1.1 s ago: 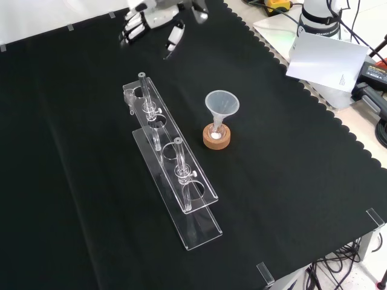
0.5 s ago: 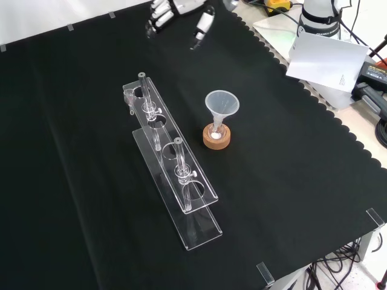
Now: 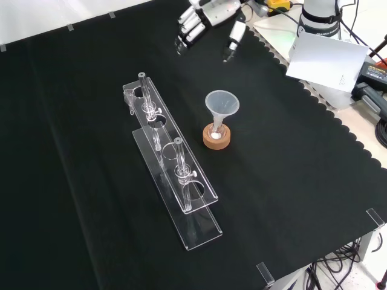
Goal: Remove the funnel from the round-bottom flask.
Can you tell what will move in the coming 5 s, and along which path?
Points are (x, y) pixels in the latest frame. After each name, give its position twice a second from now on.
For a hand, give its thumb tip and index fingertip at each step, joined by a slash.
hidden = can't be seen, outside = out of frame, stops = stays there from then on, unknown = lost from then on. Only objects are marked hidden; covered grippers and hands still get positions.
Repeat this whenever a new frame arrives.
white five-fingered robot hand: (225, 62)/(180, 54) (235, 72)/(188, 68) (245, 83)/(196, 82) (255, 94)/(204, 96) (250, 94)/(197, 93) (244, 93)/(190, 91) (243, 95)/(188, 93) (258, 107)/(206, 111) (260, 110)/(208, 114) (249, 105)/(195, 106) (249, 109)/(196, 111)

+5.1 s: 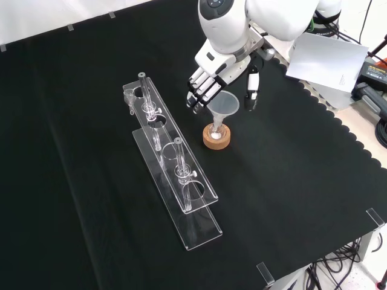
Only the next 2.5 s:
translucent plastic funnel: (221, 108) (221, 108) (222, 106) (222, 101) (222, 94) (224, 89)
white five-fingered robot hand: (250, 110)/(197, 113) (248, 112)/(196, 115) (243, 114)/(197, 116) (238, 112)/(201, 110) (238, 107)/(203, 102) (239, 102)/(204, 96)

